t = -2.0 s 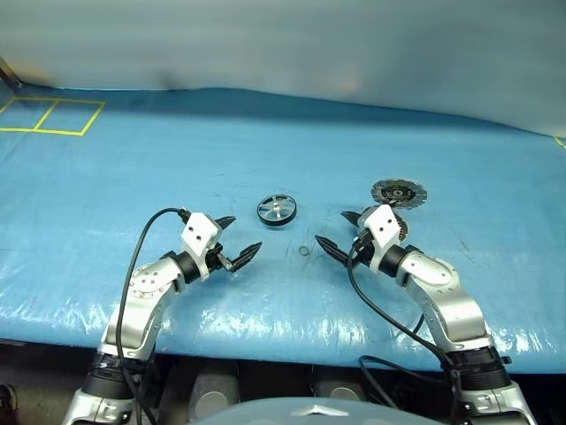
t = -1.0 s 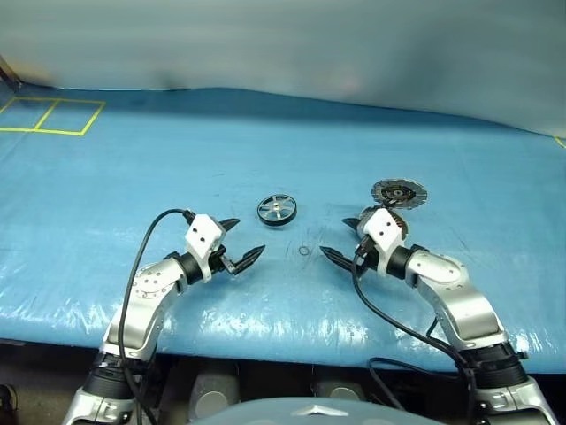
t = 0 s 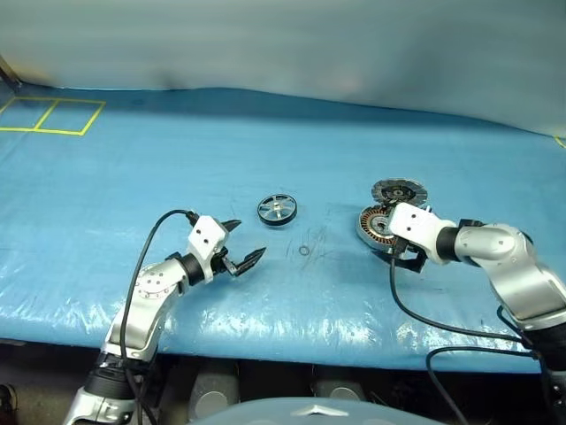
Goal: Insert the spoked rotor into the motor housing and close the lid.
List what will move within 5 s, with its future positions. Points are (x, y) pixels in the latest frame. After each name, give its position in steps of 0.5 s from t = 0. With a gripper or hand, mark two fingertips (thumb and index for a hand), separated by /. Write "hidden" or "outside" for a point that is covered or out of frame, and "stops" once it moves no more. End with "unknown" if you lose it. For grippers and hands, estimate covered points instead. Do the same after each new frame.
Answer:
motor housing with copper coils: (382, 228) (383, 229) (377, 232) (357, 239) (331, 249) (304, 259) (305, 255) (300, 244) (304, 251) (309, 262) (308, 271)
round metal housing lid: (399, 193) (399, 194) (392, 197) (369, 204) (339, 213) (309, 222) (307, 219) (301, 212) (308, 217) (314, 226) (313, 234)
left gripper: (241, 221)/(266, 248) (242, 223)/(267, 250) (241, 224)/(265, 251) (237, 225)/(262, 251) (231, 226)/(257, 251) (225, 228)/(252, 251) (226, 228)/(252, 253) stops
right gripper: (382, 212)/(371, 251) (384, 223)/(375, 256) (377, 232)/(370, 256) (359, 239)/(354, 262) (333, 248)/(330, 273) (306, 257)/(306, 283) (307, 252)/(308, 279) (302, 243)/(303, 267) (306, 248)/(308, 275) (311, 259)/(312, 288) (309, 266)/(309, 299)

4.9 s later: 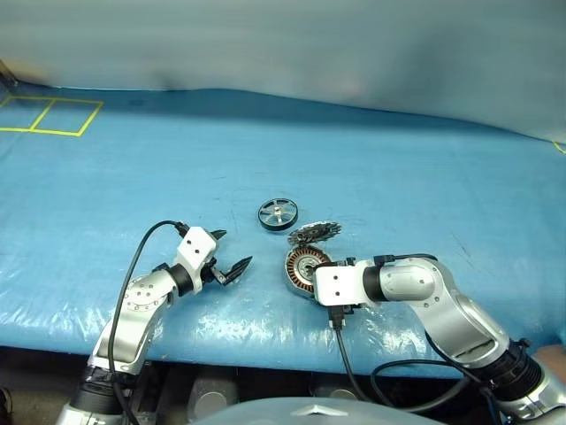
spoked rotor: (278, 214) (278, 214) (278, 214) (278, 214) (284, 212) (295, 209) (303, 206) stops
left gripper: (226, 232)/(252, 257) (228, 233)/(254, 259) (237, 233)/(257, 263) (256, 233)/(269, 269) (274, 222)/(287, 257) (286, 220)/(293, 252) (296, 222)/(298, 248) (284, 227)/(287, 239) (275, 221)/(283, 239) (284, 221)/(290, 242) (292, 221)/(294, 243)
right gripper: (311, 268)/(312, 297) (301, 259)/(298, 305) (321, 236)/(308, 276) (337, 242)/(318, 273) (338, 238)/(317, 267) (340, 238)/(319, 266) (341, 238)/(320, 265) (339, 236)/(317, 264) (339, 236)/(316, 262) (340, 238)/(317, 264) (341, 240)/(318, 265)
human hand: outside outside outside (539, 390)/(552, 406) (534, 388)/(548, 406) (534, 389)/(548, 407) (534, 390)/(548, 407) (529, 384)/(544, 400) stops

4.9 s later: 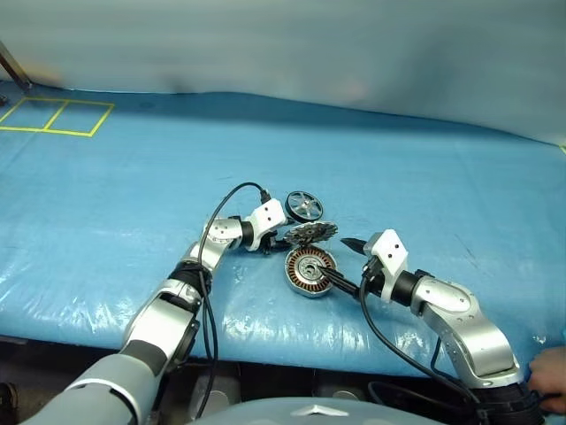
small ring washer: hidden hidden hidden (245, 240) (257, 279) (301, 267) (309, 268) (312, 267) (312, 267) (310, 266) (307, 266)
left gripper: (295, 220)/(297, 243) (280, 223)/(282, 242) (264, 226)/(267, 240) (245, 235)/(249, 244) (262, 273)/(264, 285) (302, 259)/(302, 274) (310, 261)/(309, 276) (314, 259)/(313, 274) (315, 260)/(314, 274) (315, 256)/(313, 272) (299, 262)/(298, 281)
right gripper: (341, 240)/(317, 266) (341, 239)/(318, 265) (342, 238)/(319, 264) (342, 236)/(320, 265) (334, 248)/(315, 277) (335, 254)/(316, 283) (336, 255)/(317, 284) (336, 254)/(317, 283) (336, 254)/(317, 283) (336, 253)/(316, 282) (331, 249)/(316, 271)
human hand: (529, 386)/(543, 405) (528, 384)/(540, 401) (526, 382)/(538, 397) (525, 383)/(537, 395) (525, 392)/(541, 402) (527, 396)/(542, 403) (528, 398)/(542, 404) (528, 399)/(542, 405) (528, 399)/(542, 405) (527, 398)/(542, 404) (525, 394)/(541, 402)

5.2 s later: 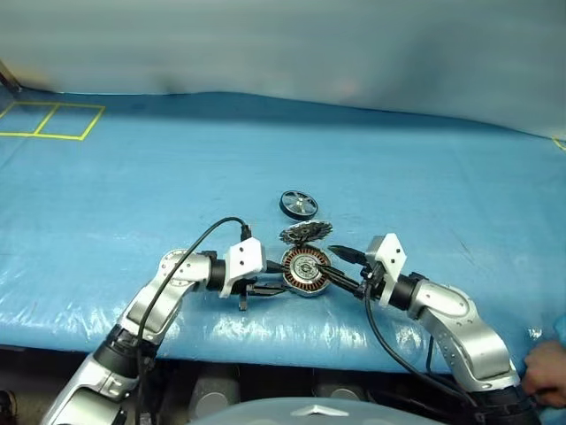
left gripper: (288, 269)/(288, 289) (279, 267)/(282, 285) (271, 265)/(276, 281) (266, 265)/(272, 280) (265, 266)/(271, 281) (264, 267)/(271, 282) (264, 266)/(270, 281) (260, 264)/(267, 278) (257, 264)/(264, 278) (254, 267)/(261, 281) (251, 267)/(259, 281)
right gripper: (327, 247)/(316, 264) (318, 254)/(310, 266) (309, 261)/(305, 268) (304, 265)/(302, 269) (302, 259)/(300, 263) (302, 259)/(301, 264) (310, 258)/(309, 263) (332, 248)/(332, 252) (331, 215)/(330, 218) (315, 187)/(313, 195) (310, 200)/(309, 215)
human hand: (524, 391)/(539, 401) (523, 393)/(540, 401) (523, 394)/(540, 401) (521, 391)/(539, 400) (522, 392)/(540, 401) (525, 390)/(541, 401) (532, 387)/(548, 403) (543, 388)/(555, 403) outside outside outside

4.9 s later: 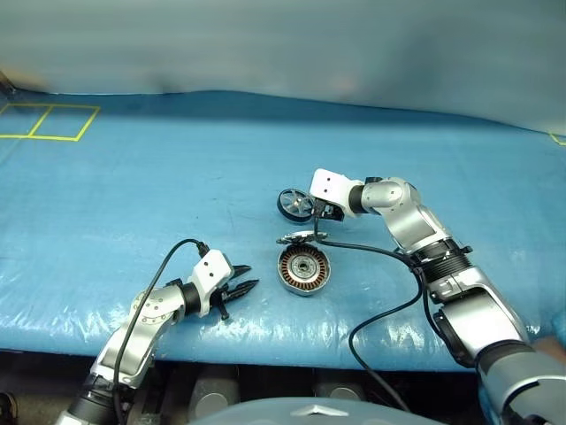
spoked rotor: (296, 205) (296, 207) (298, 208) (340, 242) (381, 276) (328, 264) (319, 254) (318, 259) (316, 263) (308, 267) (308, 267)
left gripper: (251, 267)/(259, 281) (251, 267)/(259, 281) (252, 267)/(260, 281) (254, 264)/(261, 277) (256, 260)/(263, 274) (262, 266)/(267, 280) (266, 265)/(272, 280) stops
right gripper: (310, 198)/(309, 214) (310, 205)/(309, 218) (309, 210)/(309, 215) (354, 245)/(353, 250) (399, 281)/(397, 285) (344, 268)/(342, 274) (333, 258)/(333, 264) (331, 262)/(330, 268) (328, 266)/(326, 272) (329, 257)/(320, 274) (307, 254)/(305, 260)

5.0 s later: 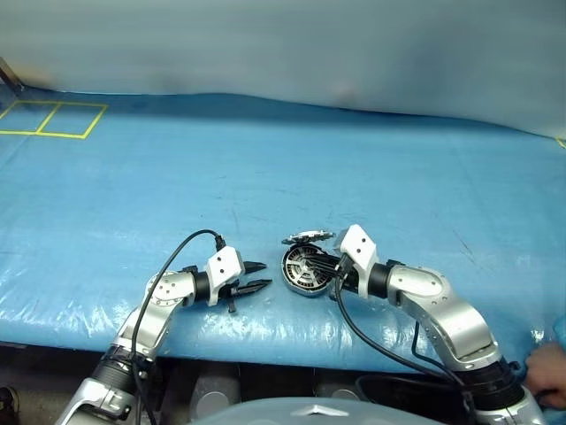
round metal housing lid: (309, 236) (309, 238) (309, 237) (308, 243) (307, 264) (306, 267) (305, 267) (305, 267) (305, 266) (306, 262) (307, 260)
right gripper: (307, 254)/(305, 260) (305, 257)/(303, 261) (330, 239)/(328, 243) (323, 205)/(321, 208) (310, 247)/(308, 254) (310, 253)/(302, 268) (310, 248)/(295, 276) (308, 247)/(292, 276) (307, 247)/(293, 273) (307, 244)/(293, 270) (308, 243)/(294, 268)
human hand: (526, 390)/(543, 402) (527, 391)/(545, 403) outside (539, 391)/(552, 406) (538, 388)/(552, 403) (529, 390)/(544, 402) (523, 394)/(540, 401) (522, 397)/(539, 401) (520, 393)/(536, 400) (516, 385)/(531, 399) (515, 381)/(532, 404)

